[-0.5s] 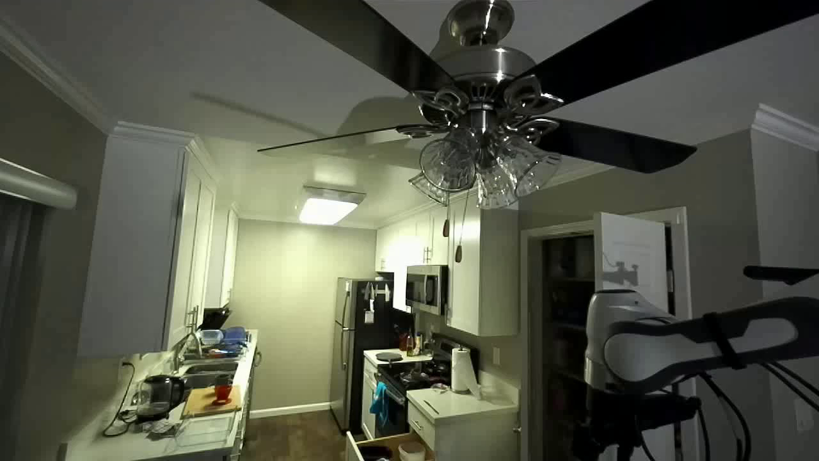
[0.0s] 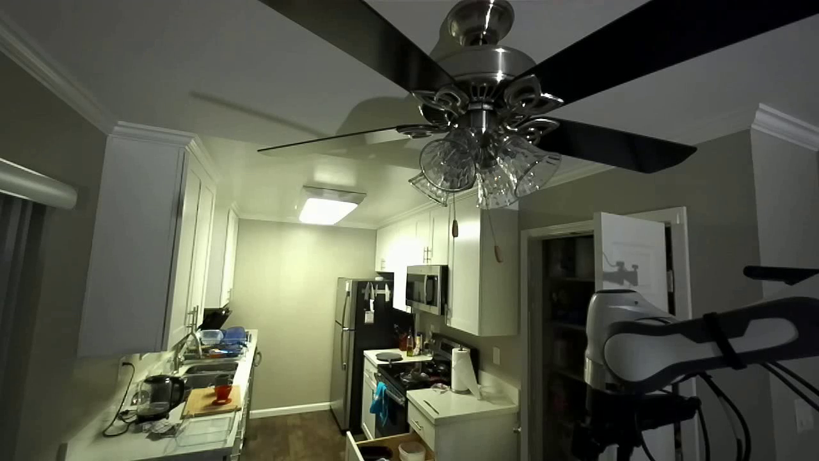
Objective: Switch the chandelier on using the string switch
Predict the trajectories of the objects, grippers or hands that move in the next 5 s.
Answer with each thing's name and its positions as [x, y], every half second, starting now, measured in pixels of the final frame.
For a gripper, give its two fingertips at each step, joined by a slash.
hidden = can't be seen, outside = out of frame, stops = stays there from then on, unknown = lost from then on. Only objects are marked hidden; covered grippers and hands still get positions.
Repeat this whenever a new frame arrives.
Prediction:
long pull chain with wooden knob: [493, 234] [493, 234] [493, 234] [461, 232] [486, 234] [462, 232] [482, 234] stops
gripper: outside outside [514, 417]/[489, 433] [473, 327]/[446, 329] [471, 311]/[443, 309] [471, 290]/[443, 284] [475, 268]/[446, 261] [476, 250]/[445, 244] [480, 240]/[448, 234] [493, 243]/[461, 237] [492, 242]/[461, 236]

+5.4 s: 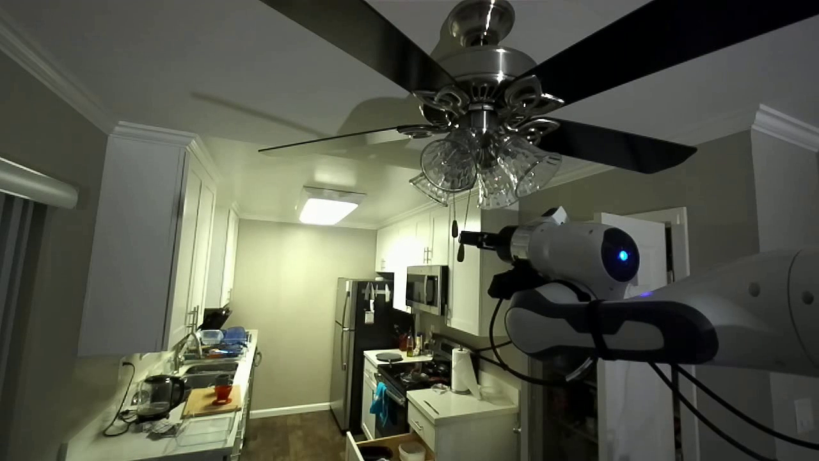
long pull chain with wooden knob: [463, 233] [479, 234] [479, 234] [479, 234] [476, 234] [472, 234] [477, 234] [474, 234] [478, 234] [480, 236] [480, 251]
gripper: [493, 243]/[462, 238] [504, 247]/[472, 246] [502, 244]/[476, 244] [508, 241]/[477, 243] [506, 240]/[476, 243] [495, 242]/[465, 247] [489, 246]/[460, 252] [480, 250]/[463, 253] [473, 251]/[470, 251] [474, 251]/[472, 252] [477, 273]/[474, 274]

